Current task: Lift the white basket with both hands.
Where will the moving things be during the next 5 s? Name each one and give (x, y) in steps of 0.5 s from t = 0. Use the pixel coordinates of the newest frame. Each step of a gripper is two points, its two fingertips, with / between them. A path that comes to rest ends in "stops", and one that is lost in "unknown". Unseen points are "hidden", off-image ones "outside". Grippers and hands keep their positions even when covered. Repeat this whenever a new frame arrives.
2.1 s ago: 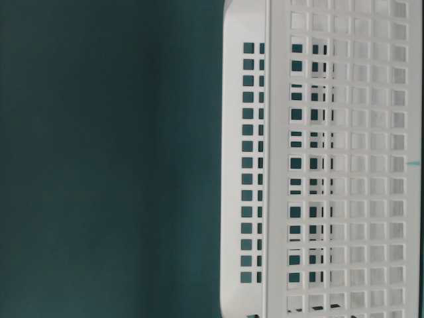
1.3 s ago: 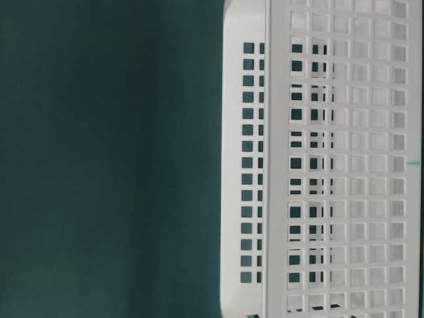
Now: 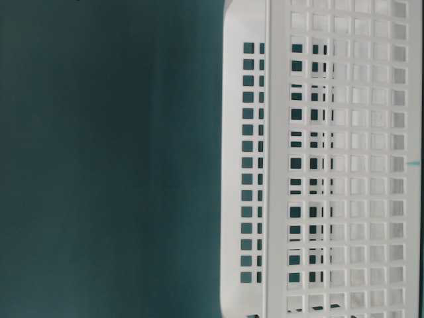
white plastic basket: (321, 161) (321, 161) (321, 161) (321, 161) (321, 160) (321, 156) (318, 156) (280, 158) (148, 160) (63, 160) (8, 159)
left gripper: outside outside (237, 301)/(230, 317) (296, 277)/(293, 317) (306, 281)/(304, 316) (322, 300)/(321, 310) (320, 301)/(319, 311) (283, 305)/(282, 314) (161, 314)/(160, 317) outside outside
right gripper: outside outside (240, 22)/(241, 0) (301, 30)/(307, 0) (309, 33)/(316, 0) (321, 11)/(322, 1) (320, 8)/(320, 1) (286, 5)/(286, 0) (167, 8)/(168, 1) outside outside

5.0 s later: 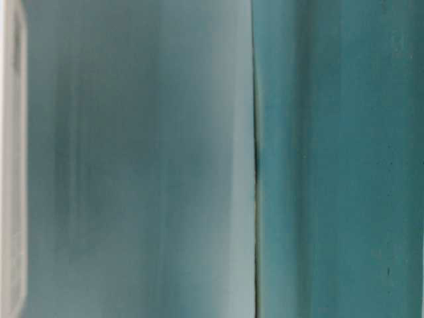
white plastic basket: (8, 159) hidden hidden hidden hidden (19, 162) (93, 164) (185, 169) (261, 168) (301, 163) (313, 160)
left gripper: outside outside outside outside outside outside (113, 317)/(111, 317) (183, 317)/(182, 317) (260, 317)/(259, 317) (299, 314)/(297, 317) (309, 310)/(307, 317)
right gripper: outside outside outside outside outside outside (117, 11)/(118, 1) (199, 13)/(199, 4) (274, 10)/(275, 2) (311, 3)/(311, 0) (321, 9)/(322, 0)

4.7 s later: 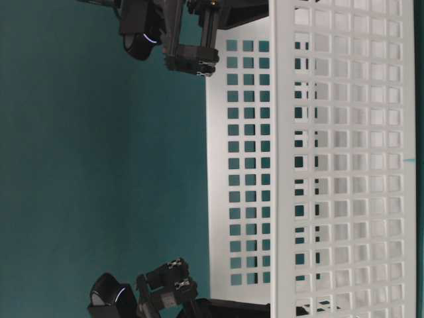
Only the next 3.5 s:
white plastic basket: (311, 160) (314, 160) (317, 160) (319, 160) (317, 159) (309, 158) (320, 161) (320, 161)
left gripper: (309, 311)/(307, 317) (309, 310)/(307, 317) (309, 309)/(307, 317) (307, 303)/(305, 317) (298, 284)/(294, 317) (288, 293)/(278, 317) (243, 304)/(232, 317) outside
right gripper: (321, 0)/(321, 0) (321, 16)/(323, 0) (322, 31)/(326, 0) (321, 48)/(328, 0) (318, 58)/(328, 0) (315, 35)/(322, 0) (263, 34)/(269, 0) (123, 8)/(129, 0)

